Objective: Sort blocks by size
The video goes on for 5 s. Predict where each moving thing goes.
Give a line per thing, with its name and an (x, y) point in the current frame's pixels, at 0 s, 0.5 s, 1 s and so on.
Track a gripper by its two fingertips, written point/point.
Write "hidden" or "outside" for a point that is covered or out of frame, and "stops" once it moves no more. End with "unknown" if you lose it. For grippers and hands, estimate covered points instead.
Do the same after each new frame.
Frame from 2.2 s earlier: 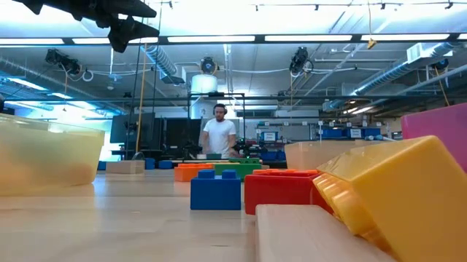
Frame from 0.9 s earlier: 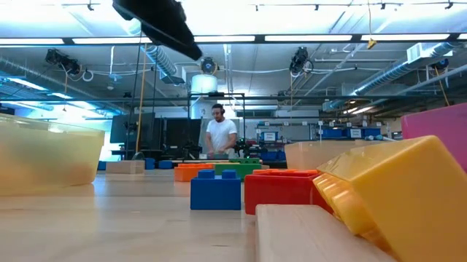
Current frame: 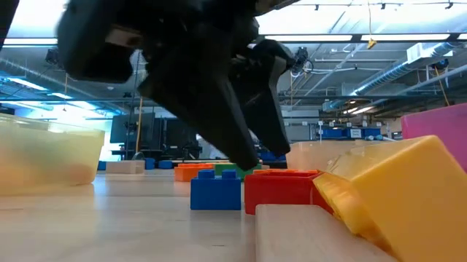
long orange brick: (286, 183) (286, 183) (292, 183) (236, 144) (181, 105) (122, 84) (51, 132) (24, 150) (27, 150) stops
blue studded brick: (215, 191) (215, 191) (207, 189) stops
robot's left gripper: (280, 151)/(248, 164) (284, 156)/(253, 161) (293, 185)/(263, 199) (285, 197)/(271, 205) (247, 86)/(235, 80) (108, 88)/(96, 78) (10, 137)/outside (27, 118)/outside (81, 79)/(95, 68) (85, 95)/(101, 95) (101, 125)/(119, 123)
robot's right gripper: outside outside outside outside outside outside outside outside outside (461, 24)/(466, 46) (401, 49)/(420, 62)

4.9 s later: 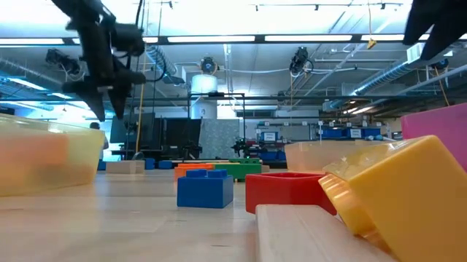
small blue block: (149, 164) (149, 164) (149, 164) (149, 164) (149, 164) (149, 164) (149, 164) (153, 159) (182, 131) (237, 87) (278, 41)
robot's left gripper: (103, 121)/(120, 119) (116, 132)/(133, 130) (138, 141)/(154, 137) (147, 150)/(163, 148) (141, 157)/(156, 158) (141, 163)/(157, 164) (144, 164)/(154, 164) (139, 162)/(150, 163) (172, 133)/(183, 132) (223, 105)/(237, 94) (285, 36)/(298, 11)
robot's right gripper: (410, 45)/(427, 59) (370, 63)/(394, 72) (351, 69)/(374, 76) (345, 66)/(368, 76) (343, 65)/(366, 75) (343, 65)/(366, 75) (343, 65)/(366, 75) (345, 66)/(367, 75) (380, 61)/(399, 68) (419, 17)/(430, 37) outside/(413, 23)

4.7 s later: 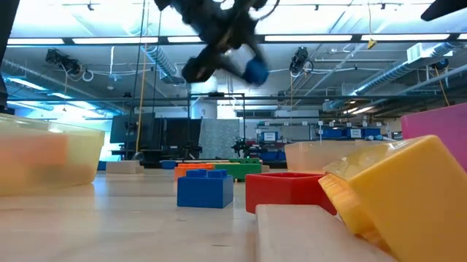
small blue block: (255, 72) (290, 25) (298, 11) (300, 8) (304, 15) (311, 22) hidden hidden hidden hidden hidden
robot's left gripper: (250, 82)/(264, 66) (286, 34)/(299, 10) (293, 24)/outside (297, 17)/outside (292, 31)/(305, 2) (289, 40)/(303, 10) (289, 38)/(304, 7) (291, 34)/(306, 0) (276, 54)/(292, 24) (280, 28)/outside (239, 29)/(241, 2)
robot's right gripper: outside/(425, 20) (392, 4)/(389, 23) (314, 3)/(315, 10) (292, 18)/(295, 22) (291, 20)/(293, 23) (326, 45)/(327, 48) outside outside outside outside outside

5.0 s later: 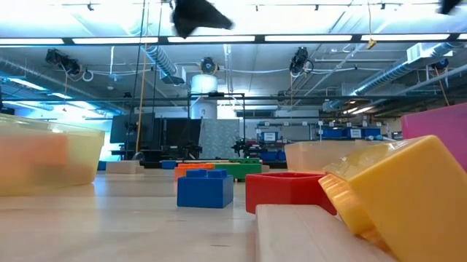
yellow studded brick: (407, 202) (407, 202) (407, 202) (407, 202) (407, 202) (407, 202) (407, 202) (407, 202) (407, 202) (412, 206) (413, 184)
long wooden block: (314, 237) (314, 237) (314, 237) (314, 237) (314, 237) (314, 237) (314, 237) (314, 237) (314, 237) (304, 238) (285, 238)
robot's left gripper: (231, 28)/(231, 1) (126, 6)/outside (98, 18)/outside (96, 21)/outside (100, 17)/outside (100, 16)/outside (100, 16)/outside (103, 21)/outside (105, 33)/outside (107, 39)/(71, 3) (113, 29)/outside
robot's right gripper: outside/(454, 13) outside/(276, 22) (235, 31)/(280, 62) (354, 4)/(405, 21) (326, 47)/(384, 73) outside/(348, 50) outside outside/(344, 29) (310, 84)/(416, 107) (310, 145)/(404, 160) (350, 243)/(406, 251)

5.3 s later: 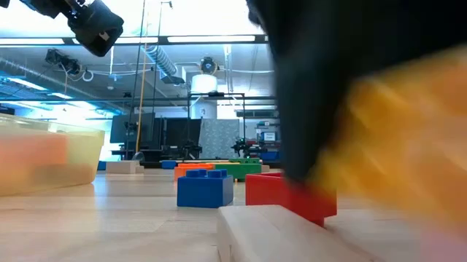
yellow studded brick: (405, 140) (323, 70) (267, 24) (250, 16) (233, 7) (223, 2) (223, 1) (223, 1) (192, 16) (90, 51) (1, 89)
robot's left gripper: (119, 23)/outside (153, 12)/outside (189, 21)/outside (196, 22)/outside (211, 18)/outside (213, 5)/outside (232, 3)/outside outside (209, 23)/(211, 13) (107, 76)/(109, 66) outside
robot's right gripper: (305, 176)/(353, 185) (266, 15)/(280, 20) (244, 47)/(251, 51) outside outside outside outside outside outside/(221, 18) (232, 18)/(237, 40) (231, 22)/(237, 42)

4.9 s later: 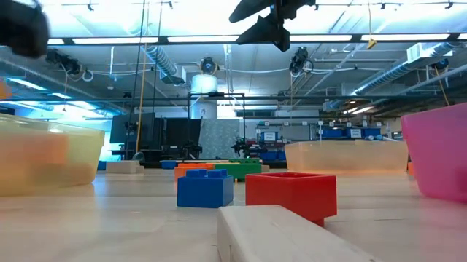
long orange brick: (29, 150) (29, 150) (29, 150) (30, 150) (28, 157) (26, 164) stops
robot's left gripper: outside outside outside outside (47, 133)/(57, 116) (78, 130)/(90, 115) (136, 136)/(149, 125) (162, 123)/(171, 112) (135, 123)/(146, 121) (115, 144)/(123, 145) (105, 153)/(113, 156)
robot's right gripper: (231, 21)/(237, 42) (231, 27)/(237, 46) (230, 27)/(237, 45) (230, 27)/(237, 45) (230, 26)/(237, 45) (229, 27)/(235, 46) (226, 34)/(234, 50) (227, 36)/(236, 52) (228, 38)/(237, 54) (227, 37)/(236, 53) (227, 44)/(237, 59)

